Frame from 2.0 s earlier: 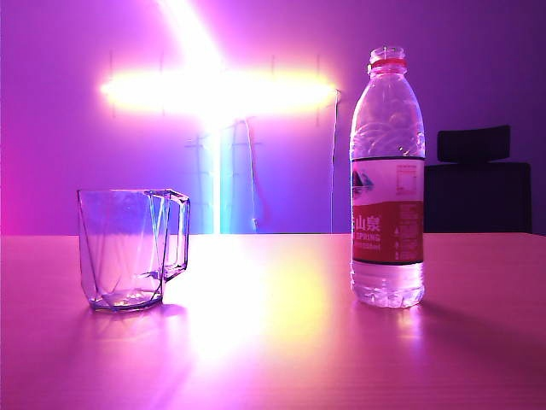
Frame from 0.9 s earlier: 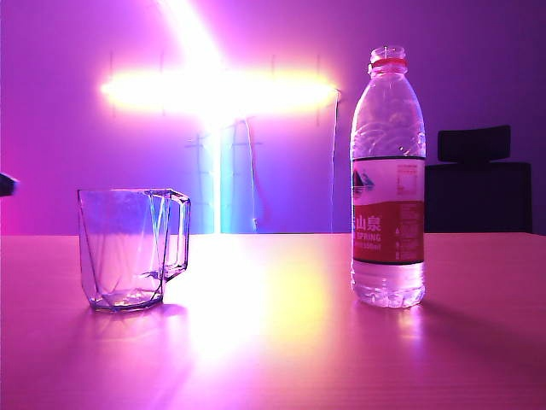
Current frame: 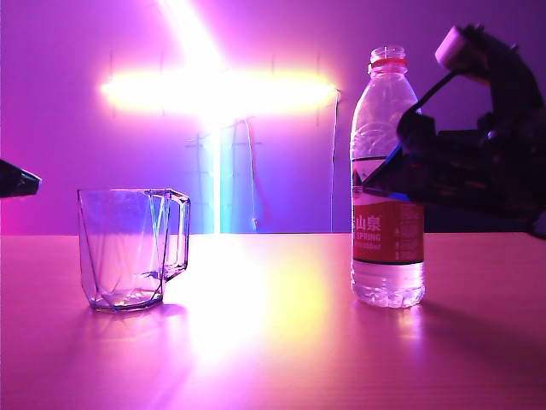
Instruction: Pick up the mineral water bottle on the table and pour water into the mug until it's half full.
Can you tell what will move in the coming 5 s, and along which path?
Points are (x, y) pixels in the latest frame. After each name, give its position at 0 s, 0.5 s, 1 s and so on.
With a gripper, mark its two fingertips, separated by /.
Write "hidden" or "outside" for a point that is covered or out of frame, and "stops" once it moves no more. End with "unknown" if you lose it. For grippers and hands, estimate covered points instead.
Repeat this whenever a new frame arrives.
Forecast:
clear water bottle with red label: (388, 179) (386, 179) (361, 161) (313, 126) (252, 139) (219, 161) (233, 174) (250, 176) (255, 171) (259, 169) (260, 168)
robot's left gripper: (29, 185)/(29, 185) (29, 185)/(29, 185) (29, 185)/(29, 185) outside stops
robot's right gripper: (364, 185)/(430, 197) (335, 211)/(397, 220) (350, 212)/(385, 217) (292, 171)/(321, 164) (260, 185)/(280, 162) (244, 214)/(254, 182) (264, 213)/(270, 179) (281, 203)/(282, 168) (290, 196)/(289, 161) (294, 192)/(291, 157) (294, 192)/(291, 156)

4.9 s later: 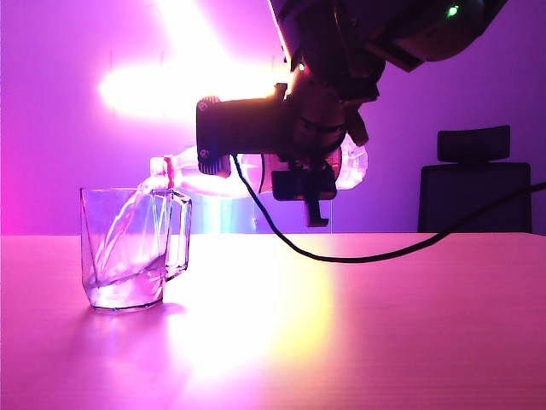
clear water bottle with red label: (259, 169) (262, 164) (262, 163) (253, 162) (250, 153) (247, 118) (292, 60) (339, 103) (369, 146) (385, 175) (386, 179)
robot's right gripper: (294, 192)/(291, 157) (295, 185)/(292, 149) (296, 184)/(292, 149) (287, 183)/(284, 147) (282, 180)/(285, 143) (271, 167)/(286, 132) (283, 98)/(323, 88) (314, 151)/(351, 162) (347, 191)/(392, 203) (337, 205)/(397, 220) (333, 203)/(401, 222)

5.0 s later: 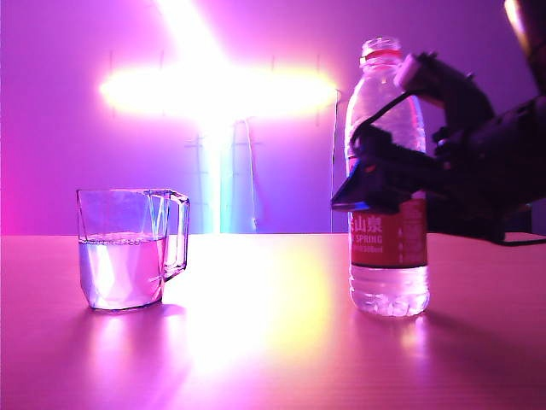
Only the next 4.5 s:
robot's right gripper: (335, 202)/(403, 221) (367, 192)/(439, 215) (402, 151)/(476, 182) (490, 81)/(511, 96) (538, 18)/(540, 20) outside outside outside outside outside

